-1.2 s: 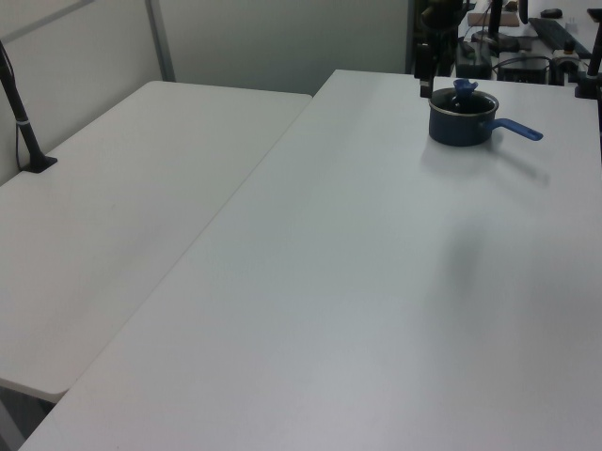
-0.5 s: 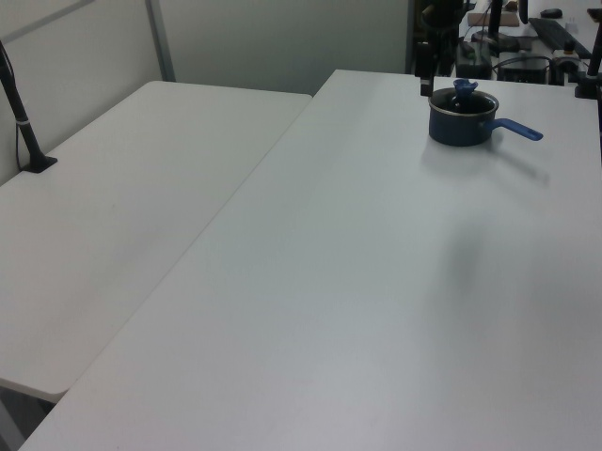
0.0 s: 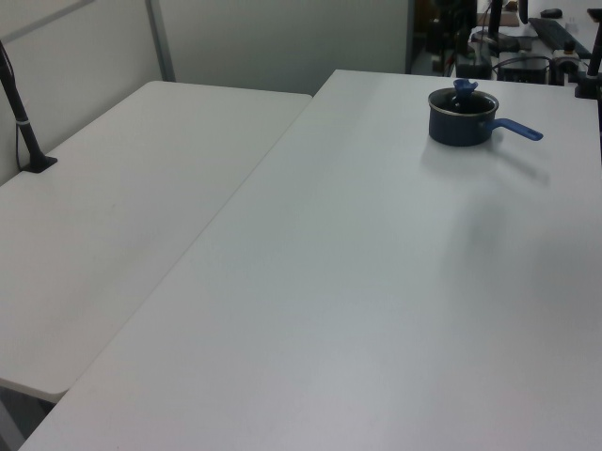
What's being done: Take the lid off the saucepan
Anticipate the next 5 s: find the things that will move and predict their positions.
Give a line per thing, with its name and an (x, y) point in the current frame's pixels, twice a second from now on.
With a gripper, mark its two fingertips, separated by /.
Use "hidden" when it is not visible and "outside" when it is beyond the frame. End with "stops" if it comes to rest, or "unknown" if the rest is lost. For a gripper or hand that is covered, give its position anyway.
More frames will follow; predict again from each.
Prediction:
glass lid with blue knob: (463, 100) (463, 100) (463, 100) (463, 100) (463, 100) (463, 100) (463, 100) (463, 100) (453, 96) (433, 129) (427, 181)
gripper: (460, 56)/(438, 73) (475, 45)/(450, 59) (474, 63)/(455, 78) (478, 76)/(459, 89) (483, 79)/(463, 92) (471, 81)/(453, 91) (471, 82)/(453, 93) (471, 88)/(457, 96) (467, 80)/(456, 87) (431, 103)/(422, 113) (430, 174)/(423, 189)

